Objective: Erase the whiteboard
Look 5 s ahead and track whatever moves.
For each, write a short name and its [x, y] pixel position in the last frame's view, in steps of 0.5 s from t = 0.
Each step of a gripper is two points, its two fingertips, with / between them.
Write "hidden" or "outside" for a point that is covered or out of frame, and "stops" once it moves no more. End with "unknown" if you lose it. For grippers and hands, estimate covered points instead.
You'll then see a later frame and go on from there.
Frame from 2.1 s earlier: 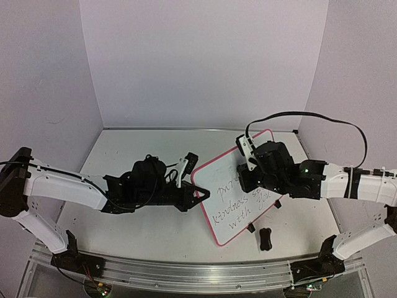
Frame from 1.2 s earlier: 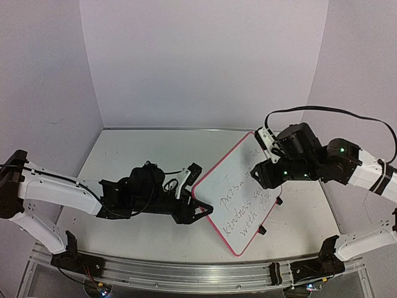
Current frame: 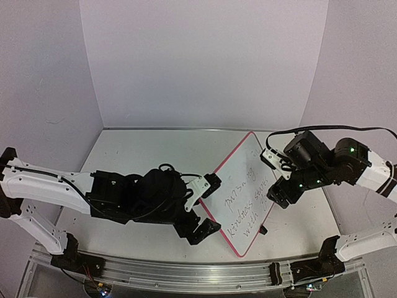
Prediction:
pink-framed whiteboard: [242, 193] [240, 192] [239, 191] [237, 189] [236, 188] [235, 188] [229, 185] [205, 174] [186, 164] [181, 159] [181, 158]
left gripper: [221, 226]/[217, 227] [208, 206]/[204, 208] [198, 189]/[195, 192] [199, 179]/[195, 182] [202, 167]/[199, 171] [206, 150]/[200, 154] [201, 138]/[195, 140] [199, 133]/[193, 134] [197, 134]/[191, 133] [197, 138]/[186, 136] [199, 158]/[182, 150]
right gripper: [270, 199]/[267, 195] [264, 202]/[261, 197] [263, 204]/[258, 195] [269, 210]/[261, 195] [254, 229]/[249, 220] [251, 240]/[242, 225] [242, 240]/[233, 226] [212, 232]/[204, 218] [187, 218]/[181, 204] [179, 212]/[174, 197] [199, 215]/[193, 197]

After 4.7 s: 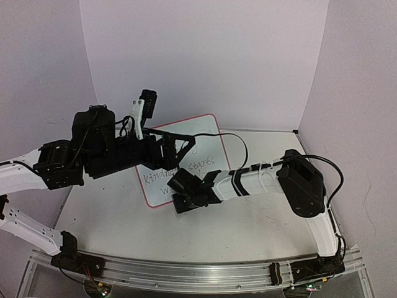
yellow and black eraser: [275, 274] [275, 274] [275, 274] [275, 274] [275, 274] [268, 264] [246, 231] [218, 177] [213, 162] [208, 165] [202, 168]
left gripper: [195, 140]/[181, 137] [201, 169]/[183, 158] [205, 191]/[184, 174] [200, 192]/[180, 174] [197, 189]/[177, 173] [195, 188]/[175, 172] [197, 185]/[176, 170] [204, 180]/[182, 167] [209, 186]/[191, 175] [205, 187]/[191, 174] [201, 187]/[190, 173]
right gripper: [177, 212]/[172, 196] [213, 217]/[207, 197] [251, 227]/[244, 205] [272, 256]/[261, 236] [277, 264]/[265, 257] [270, 259]/[260, 258] [247, 231]/[242, 225] [220, 183]/[219, 172] [214, 168]/[216, 158] [209, 170]/[210, 160] [203, 173]/[205, 162]

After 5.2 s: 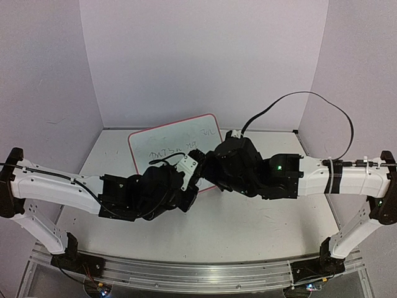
yellow and black eraser: [200, 169] [203, 189] [206, 210] [207, 215] [207, 216] [207, 215] [209, 194] [215, 151] [217, 134] [217, 128] [211, 126]
left gripper: [199, 188]/[189, 172] [200, 202]/[194, 190] [201, 217]/[198, 210] [200, 220]/[199, 215] [200, 221]/[199, 216] [197, 215]/[191, 203] [178, 184]/[166, 165] [145, 141]/[138, 135] [139, 131]/[131, 130] [143, 142]/[139, 143] [145, 145]/[144, 149]
right gripper: [201, 174]/[202, 163] [209, 189]/[209, 174] [218, 206]/[215, 185] [219, 218]/[217, 192] [210, 223]/[210, 202] [208, 218]/[208, 211] [211, 196]/[211, 190] [217, 152]/[218, 147] [219, 136]/[219, 131] [220, 129]/[221, 125] [213, 127]/[215, 123]

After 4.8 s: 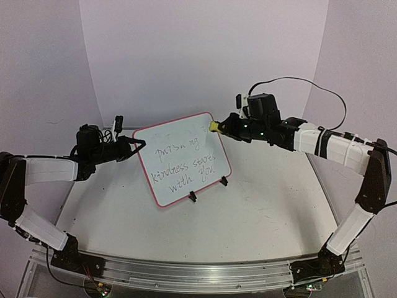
yellow and black eraser: [215, 127] [203, 124] [196, 123] [197, 126] [198, 128] [200, 132] [204, 137] [201, 124] [202, 128] [199, 124] [192, 125]
left gripper: [146, 142]/[145, 145] [143, 152]/[141, 155] [141, 158]/[140, 161] stops
right gripper: [218, 129]/[219, 124] [205, 125]/[207, 121] [198, 124]/[200, 120] [199, 126]/[201, 122] [200, 129]/[202, 125] [203, 133]/[205, 129] [207, 138]/[209, 134] [203, 125]/[206, 121] [204, 129]/[207, 125] [202, 125]/[204, 122] [195, 126]/[197, 123]

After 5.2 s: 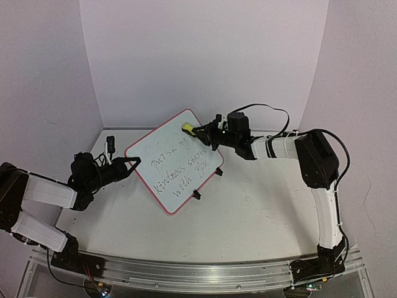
pink-framed whiteboard: [177, 159] [176, 158] [176, 158] [175, 158] [174, 157] [173, 157] [173, 156] [170, 154] [169, 153] [169, 153] [179, 155]
yellow and black eraser: [189, 130] [181, 127] [181, 140] [179, 137] [180, 137] [190, 147] [189, 146] [181, 135] [180, 139] [184, 149] [185, 157]
right gripper: [192, 132]/[194, 128] [183, 128]/[186, 125] [184, 141]/[186, 138] [182, 138]/[184, 134] [183, 139]/[185, 135] [193, 149]/[195, 144] [192, 148]/[194, 144] [183, 136]/[186, 132] [182, 139]/[185, 135] [186, 150]/[189, 145] [187, 157]/[190, 153]

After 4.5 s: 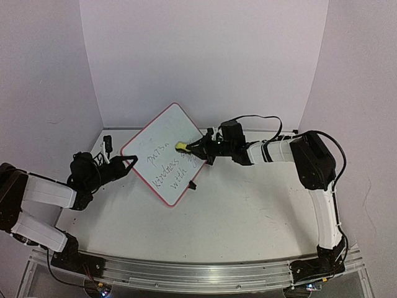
pink-framed whiteboard: [169, 153] [178, 155] [184, 157] stops
yellow and black eraser: [184, 148] [185, 156] [185, 159] [176, 157] [173, 167] [175, 166] [181, 166] [174, 152] [182, 156] [187, 156] [192, 148]
left gripper: [138, 157]/[136, 160] [147, 157]/[147, 160] [153, 159]/[152, 162] [154, 162]/[153, 166] [155, 165]/[154, 168] [155, 166]/[154, 169] [155, 166]/[154, 169] [156, 165]/[155, 168] [162, 159]/[158, 162] [153, 138]/[148, 140] [164, 117]/[157, 118]
right gripper: [186, 149]/[189, 145] [187, 157]/[190, 152] [187, 159]/[189, 154] [179, 156]/[181, 152] [175, 167]/[178, 163] [177, 167]/[179, 162] [184, 167]/[186, 162] [176, 153]/[178, 148] [184, 156]/[186, 152] [189, 156]/[191, 151] [195, 148]/[197, 144]

